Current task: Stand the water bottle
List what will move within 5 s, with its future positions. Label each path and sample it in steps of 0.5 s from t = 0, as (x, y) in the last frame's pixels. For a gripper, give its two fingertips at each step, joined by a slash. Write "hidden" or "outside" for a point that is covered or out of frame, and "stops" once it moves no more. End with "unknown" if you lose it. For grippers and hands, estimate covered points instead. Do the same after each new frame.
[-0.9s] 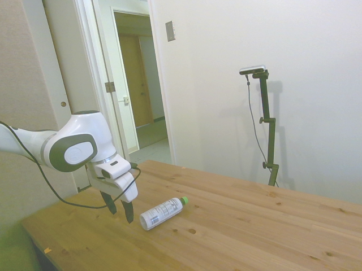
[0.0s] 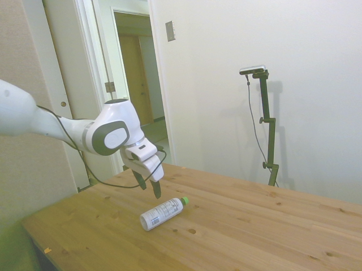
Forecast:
water bottle with green cap: (163, 213) (163, 213) (163, 213) (163, 213) (162, 213) (159, 211) (172, 196) (190, 179) (213, 169) (218, 165) (226, 164)
gripper: (159, 194)/(146, 187) (183, 196)/(171, 188) (189, 203)/(177, 195) (188, 205)/(177, 197) (187, 206)/(178, 199) (183, 204)/(179, 201) (184, 180)/(182, 177) (198, 154)/(196, 152) (222, 147)/(221, 144) (226, 140)/(225, 137) (232, 141)/(230, 139)

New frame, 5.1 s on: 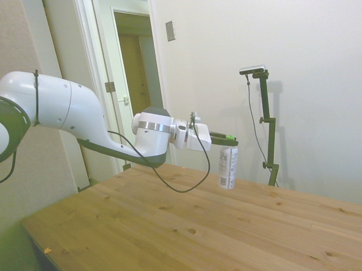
water bottle with green cap: (228, 164) (239, 168) (247, 167) (250, 170) (252, 174) (255, 177) stops
gripper: (234, 143)/(233, 141) (245, 146)/(243, 144) (251, 146)/(250, 144) (257, 152)/(255, 150) (258, 154)/(257, 152) (258, 156)/(257, 154) (258, 156)/(256, 154) (259, 156)/(255, 151) (253, 151)/(248, 144) (218, 153)/(213, 145) (178, 178)/(172, 169)

